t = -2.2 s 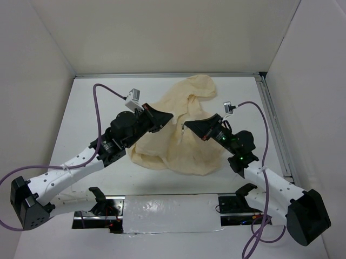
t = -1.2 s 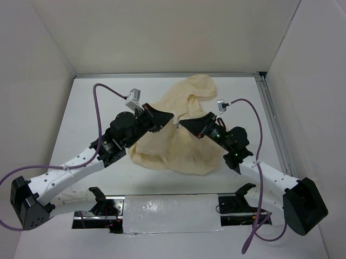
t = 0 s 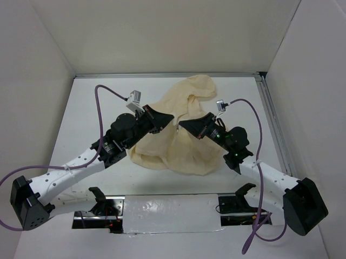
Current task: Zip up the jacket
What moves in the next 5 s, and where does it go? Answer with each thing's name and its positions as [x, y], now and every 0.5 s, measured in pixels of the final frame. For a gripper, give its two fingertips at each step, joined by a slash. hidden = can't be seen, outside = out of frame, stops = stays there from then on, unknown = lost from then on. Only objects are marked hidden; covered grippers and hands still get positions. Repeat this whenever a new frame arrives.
robot's left gripper: [173, 115]/[173, 115] [172, 117]/[172, 117] [173, 119]/[175, 119] [172, 122]/[176, 121] [173, 122]/[175, 122] [175, 124]/[175, 124] [176, 127]/[176, 127] [174, 131]/[174, 131] [172, 132]/[172, 132] stops
robot's right gripper: [180, 121]/[180, 121] [181, 118]/[181, 118] [180, 119]/[180, 119] [179, 120]/[179, 120] [180, 120]/[180, 120] [179, 120]/[179, 120] [179, 115]/[179, 115] [176, 122]/[180, 122] [175, 143]/[183, 141] [173, 146]/[183, 143] [175, 141]/[175, 141]

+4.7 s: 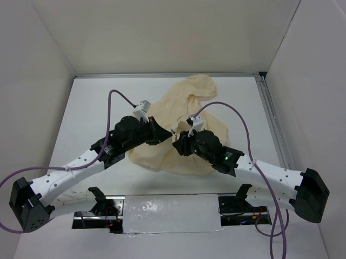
cream jacket: [179, 130] [179, 130] [178, 130] [178, 132] [179, 139] [179, 143] [178, 143] [177, 142] [177, 141] [177, 141] [178, 116]
robot's left gripper: [171, 133]/[171, 133] [171, 136]/[171, 136] [172, 138]/[172, 138] [169, 167]/[169, 167] [160, 187]/[160, 187] [160, 184]/[160, 184] [155, 165]/[168, 166] [143, 111]/[158, 110] [145, 116]/[155, 118] [152, 116]/[152, 116] [145, 85]/[145, 85]
robot's right gripper: [173, 144]/[177, 142] [175, 142]/[175, 142] [174, 123]/[174, 123] [177, 115]/[177, 115] [195, 88]/[195, 88] [185, 83]/[185, 83] [198, 89]/[213, 92] [206, 113]/[221, 117] [194, 114]/[207, 117] [194, 109]/[194, 109] [215, 80]/[215, 80]

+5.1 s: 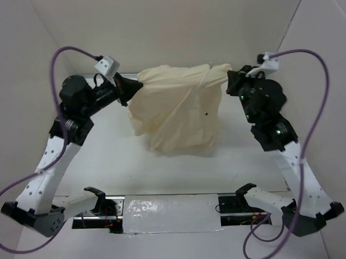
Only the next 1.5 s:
cream jacket: [179, 106] [178, 104] [171, 132] [161, 143]
robot's left gripper: [142, 82]/[142, 82] [115, 82]/[115, 82] [139, 80]/[139, 80] [125, 88]/[139, 88]
robot's right gripper: [230, 70]/[230, 70] [262, 55]/[262, 55] [209, 75]/[209, 75] [199, 91]/[216, 94]

